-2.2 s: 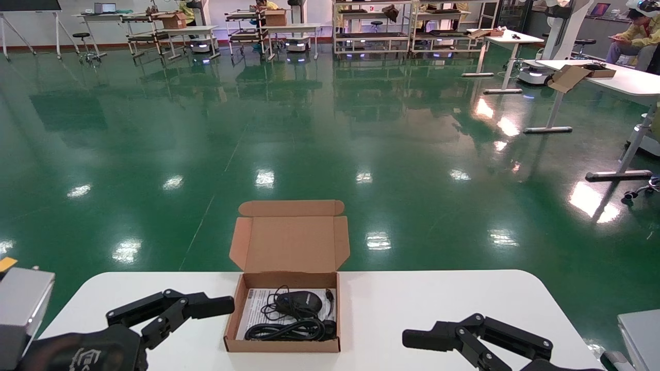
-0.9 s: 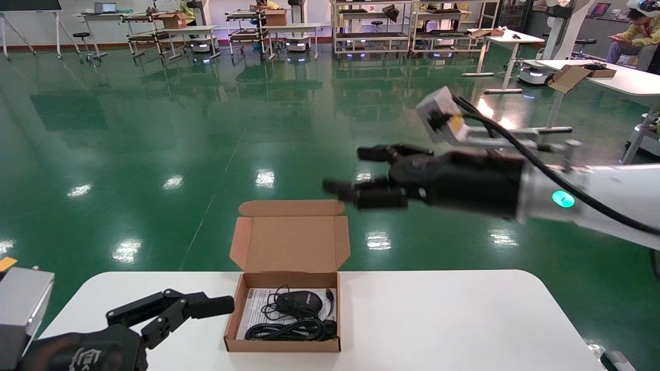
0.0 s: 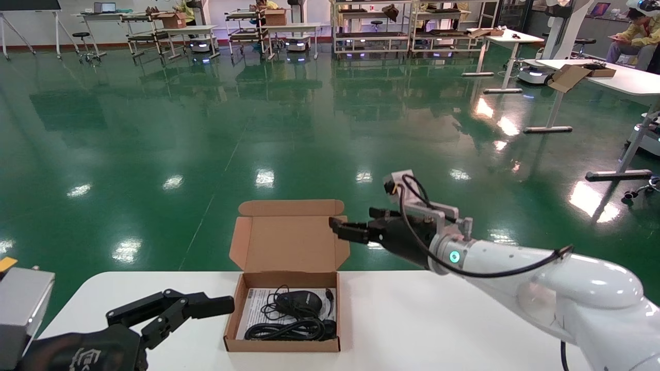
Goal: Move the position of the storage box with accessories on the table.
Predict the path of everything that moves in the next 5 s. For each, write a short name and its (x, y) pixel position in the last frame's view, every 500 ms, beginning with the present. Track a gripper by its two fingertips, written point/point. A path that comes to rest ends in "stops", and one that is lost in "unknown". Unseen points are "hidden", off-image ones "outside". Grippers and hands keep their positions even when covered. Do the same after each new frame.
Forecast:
open cardboard box with accessories: (287, 276) (287, 276) (287, 276) (287, 276) (287, 276) (287, 276) (285, 278) (279, 282) (278, 278) (300, 214) (390, 120)
robot's right gripper: (332, 222)/(363, 212) (324, 274)/(355, 263) (332, 301)/(362, 290) (332, 313)/(362, 302) (329, 325)/(359, 313) (332, 325)/(361, 314) (338, 326)/(358, 319) (346, 326)/(354, 324) (353, 319)/(355, 318) (380, 237)/(381, 236) (467, 139)/(469, 138)

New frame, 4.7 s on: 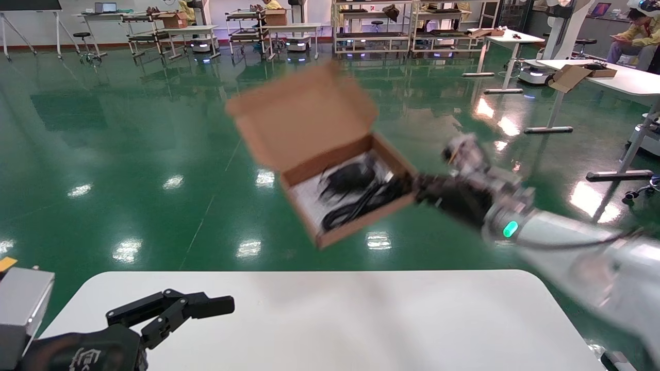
open cardboard box with accessories: (322, 154) (435, 97) (502, 191) (493, 250) (495, 277) (503, 275) (487, 275) (487, 276) (498, 270) (515, 274) (529, 279)
robot's right gripper: (407, 188)/(409, 187) (511, 136)/(513, 136) (575, 204)/(577, 204) (575, 272)/(577, 272) (578, 311)/(580, 311) (586, 312)/(588, 312) (576, 312)/(578, 312) (573, 312)/(576, 312) (584, 311)/(586, 311) (608, 310)/(611, 310) (606, 317)/(613, 317)

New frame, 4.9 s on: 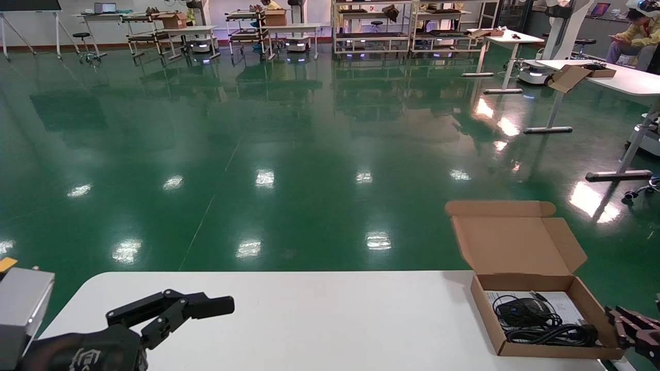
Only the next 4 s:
robot's right gripper: (610, 315)/(614, 315) (595, 320)/(612, 319) (579, 304)/(614, 299) (559, 268)/(600, 262) (555, 260)/(596, 253) (516, 242)/(551, 231) (472, 236)/(500, 215) (437, 280)/(455, 237) outside/(420, 328)

